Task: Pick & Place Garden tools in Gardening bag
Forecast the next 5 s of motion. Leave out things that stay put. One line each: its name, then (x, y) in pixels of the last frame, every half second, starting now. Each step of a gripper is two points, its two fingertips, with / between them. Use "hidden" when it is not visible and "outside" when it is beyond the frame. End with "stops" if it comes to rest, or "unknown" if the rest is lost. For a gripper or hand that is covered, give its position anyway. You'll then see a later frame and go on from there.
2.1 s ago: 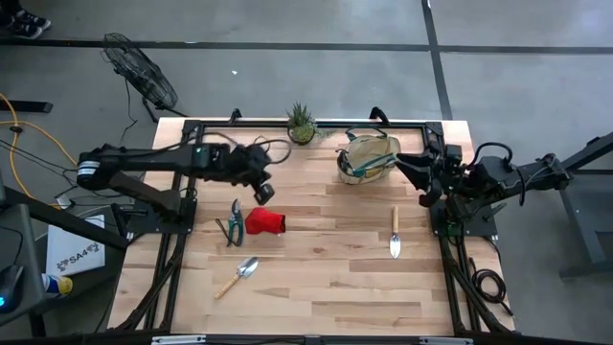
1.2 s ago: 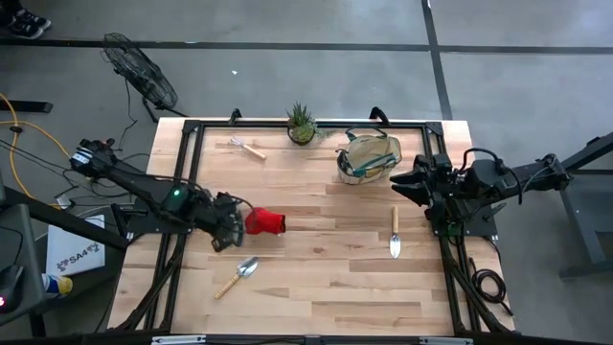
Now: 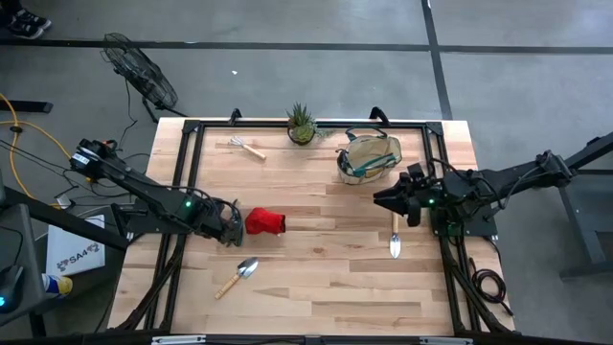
teal pruning shears: (232, 225) (232, 225) (232, 225) (232, 225) (236, 226) (246, 225) (267, 216) (291, 205) (313, 194) (316, 187) (320, 180)
robot's left gripper: (216, 232)/(227, 234) (221, 231)/(231, 233) (222, 236)/(233, 239) (222, 239)/(227, 240) (226, 243)/(228, 244) (237, 240)/(239, 241) (257, 234)/(258, 235) (291, 221)/(292, 220) (316, 208)/(316, 207) (321, 190)/(322, 189) (321, 192)/(321, 191)
robot's right gripper: (374, 201)/(373, 196) (373, 201)/(373, 196) (373, 201)/(373, 196) (373, 201)/(373, 197) (374, 202)/(373, 197) (374, 202)/(373, 196) (375, 199)/(374, 190) (364, 196)/(364, 185) (341, 196)/(342, 186) (337, 190)/(339, 182) (327, 186)/(328, 179)

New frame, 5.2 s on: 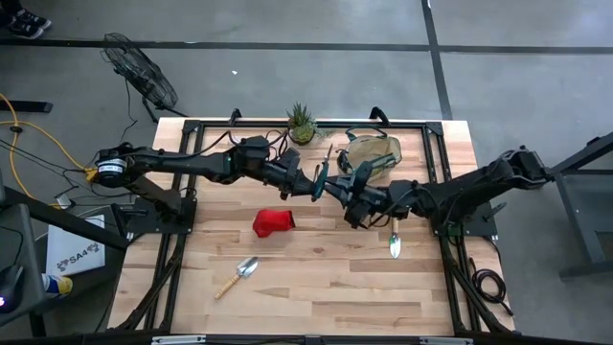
teal pruning shears: (321, 177) (320, 178) (320, 179) (319, 179) (319, 179) (319, 181) (319, 183) (322, 186) (337, 184) (362, 173) (375, 165)
robot's left gripper: (321, 192)/(321, 191) (320, 195)/(320, 194) (319, 195)/(320, 194) (319, 195)/(320, 194) (319, 195)/(320, 194) (319, 196)/(320, 194) (318, 197)/(321, 193) (317, 195)/(320, 191) (314, 181)/(317, 180) (316, 161)/(319, 161) (315, 154)/(318, 158)
robot's right gripper: (323, 187)/(324, 180) (320, 183)/(322, 177) (319, 185)/(320, 179) (318, 183)/(319, 180) (316, 184)/(316, 180) (312, 181)/(312, 179) (313, 182)/(313, 180) (314, 185)/(314, 183) (326, 187)/(327, 184) (370, 159)/(370, 155) (391, 133)/(393, 131)

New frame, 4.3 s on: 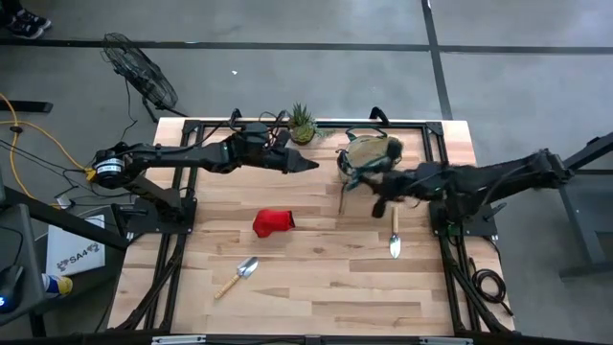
teal pruning shears: (356, 176) (370, 168) (383, 160) (388, 155) (387, 153) (386, 154) (382, 156) (380, 158) (379, 158) (385, 154) (392, 149)
robot's left gripper: (316, 165)/(319, 165) (315, 156)/(319, 159) (313, 147)/(317, 152) (308, 142)/(310, 147) (306, 146)/(308, 152) (304, 152)/(306, 159) (304, 153)/(305, 160) (304, 157)/(305, 163) stops
robot's right gripper: (352, 172)/(353, 169) (384, 141)/(386, 139) (402, 123)/(405, 121) (416, 119)/(418, 118) (398, 118)/(400, 116) (389, 120)/(391, 118) (381, 123)/(383, 121) (375, 130)/(376, 128) (374, 134)/(375, 132) (387, 131)/(388, 129) (390, 136)/(391, 134)

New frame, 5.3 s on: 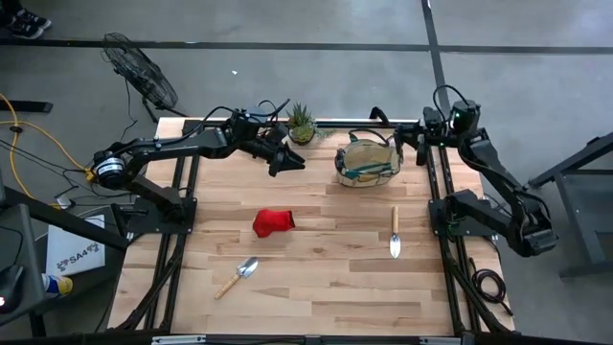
teal pruning shears: (395, 149) (393, 149) (391, 149) (382, 154) (369, 164) stops
robot's left gripper: (304, 162)/(305, 167) (304, 162)/(305, 167) (304, 163)/(304, 168) (304, 164)/(304, 168) (304, 164)/(304, 168) (304, 163)/(304, 168) (304, 164)/(304, 169) (303, 165)/(303, 171) (295, 163)/(294, 168) (284, 166)/(284, 170) (272, 166)/(275, 171)
robot's right gripper: (394, 133)/(394, 131) (393, 133)/(393, 131) (387, 135)/(387, 133) (387, 136)/(387, 132) (386, 135)/(386, 135) (375, 139)/(375, 139) (375, 145)/(375, 145) (376, 152)/(377, 152) (373, 159)/(373, 159) (370, 168)/(370, 168) (369, 170)/(369, 170)

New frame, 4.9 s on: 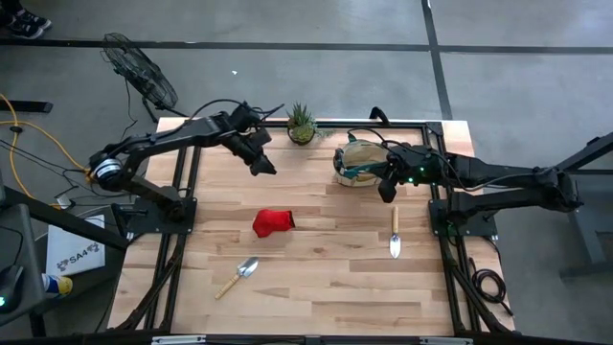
red gardening gloves: (273, 222) (273, 222) (273, 222) (273, 222) (273, 222) (273, 222) (273, 222) (273, 222) (273, 223) (274, 223) (287, 217)
robot's left gripper: (273, 168)/(276, 173) (273, 163)/(276, 168) (271, 164)/(274, 169) (268, 174)/(271, 179) (270, 193)/(272, 200) (269, 208)/(272, 216) (269, 208)/(272, 217) (270, 205)/(274, 223) (270, 212)/(273, 230) (270, 217)/(272, 231) (277, 227)/(278, 229)
robot's right gripper: (369, 170)/(369, 170) (370, 171)/(370, 170) (370, 171)/(370, 171) (370, 171)/(371, 171) (372, 178)/(373, 178) (373, 192)/(373, 192) (373, 205)/(373, 205) (375, 212)/(375, 212) stops

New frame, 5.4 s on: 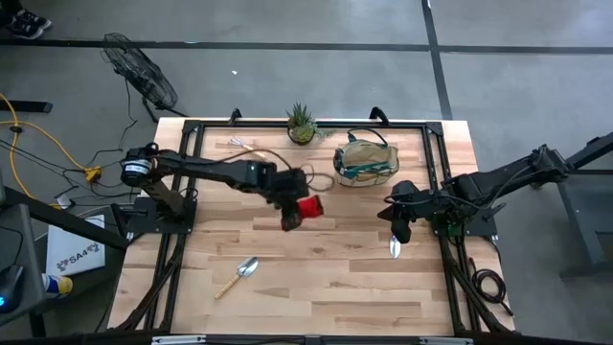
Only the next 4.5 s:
red gardening gloves: (304, 209) (321, 172) (343, 149) (362, 146) (365, 148) (366, 149) (367, 150) (367, 151) (364, 154) (361, 153)
robot's left gripper: (300, 208)/(301, 210) (317, 164)/(318, 166) (341, 147)/(342, 150) (363, 144)/(363, 146) (364, 146)/(364, 148) (363, 146)/(363, 149) (364, 149)/(364, 152) (363, 145)/(364, 155) stops
robot's right gripper: (378, 216)/(378, 216) (377, 208)/(377, 208) (377, 198)/(377, 198) (387, 190)/(387, 190) stops

